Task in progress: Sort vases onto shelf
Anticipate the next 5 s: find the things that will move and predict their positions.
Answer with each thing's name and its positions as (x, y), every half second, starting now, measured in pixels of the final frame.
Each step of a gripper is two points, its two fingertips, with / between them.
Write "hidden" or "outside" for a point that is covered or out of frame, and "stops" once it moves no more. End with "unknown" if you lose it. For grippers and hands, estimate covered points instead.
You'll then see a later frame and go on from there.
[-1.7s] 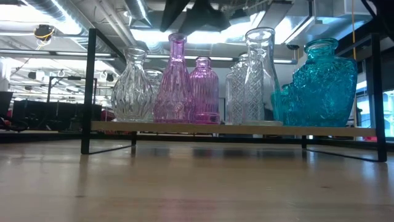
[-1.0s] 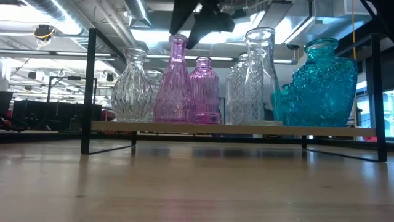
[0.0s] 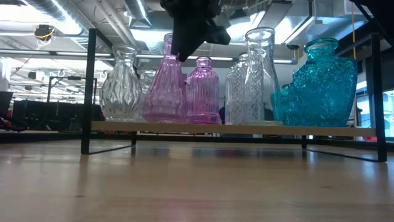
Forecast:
tall pink tapered glass vase: (167, 83) (163, 82) (162, 82) (162, 82) (161, 81) (166, 82) (172, 83) (172, 83) (173, 83) (171, 83) (176, 82)
robot's right gripper: (174, 59)/(178, 62) (165, 51)/(176, 61) (147, 41)/(164, 57) (156, 53)/(164, 60) (161, 55)/(168, 61) (181, 54)/(183, 56) (169, 41)/(184, 54) (159, 40)/(174, 54) (162, 46)/(174, 57) (164, 56)/(172, 63) (167, 51)/(175, 59)

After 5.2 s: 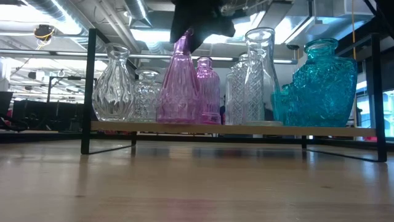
tall pink tapered glass vase: (180, 81) (193, 81) (203, 81) stops
robot's left gripper: outside outside outside outside outside outside (100, 6)/(103, 2) (97, 17)/(98, 17) (71, 15)/(71, 15) stops
robot's right gripper: (175, 51)/(184, 59) (193, 54)/(201, 59) (193, 53)/(202, 59) (193, 51)/(207, 60) (198, 47)/(211, 55) outside/(204, 8) outside outside/(119, 9) (106, 31)/(110, 38) (109, 49)/(111, 52) (120, 63)/(123, 65)

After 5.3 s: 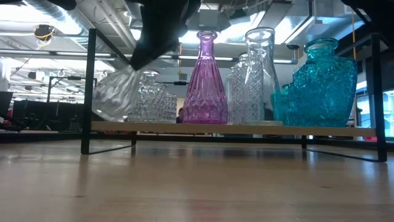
clear bulbous glass vase: (119, 91) (118, 88) (116, 86) (116, 86) (118, 86) (121, 86) (124, 86) (124, 86) (138, 87) stops
robot's left gripper: (76, 11)/(76, 11) (73, 6)/(73, 6) (75, 5)/(75, 5) (73, 20)/(73, 20) (72, 20)/(72, 20) (56, 66)/(56, 66) (75, 113)/(75, 113) (88, 106)/(88, 106) (122, 100)/(122, 100) (107, 89)/(107, 89) outside
robot's right gripper: (132, 71)/(134, 73) (131, 56)/(131, 57) (137, 42)/(137, 42) (114, 37)/(114, 37) (115, 59)/(115, 59) (120, 53)/(120, 53) (124, 46)/(124, 46) (144, 6)/(144, 6) (161, 11)/(161, 11) outside outside

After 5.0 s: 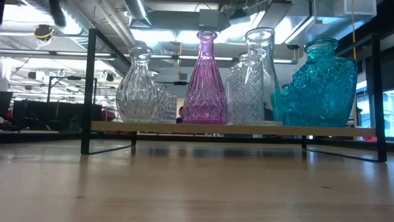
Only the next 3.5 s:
robot's left gripper: outside outside outside (105, 40)/(105, 40) (108, 75)/(108, 75) stops
robot's right gripper: outside outside (314, 6)/(314, 6) (326, 61)/(326, 61) (322, 82)/(322, 82) stops

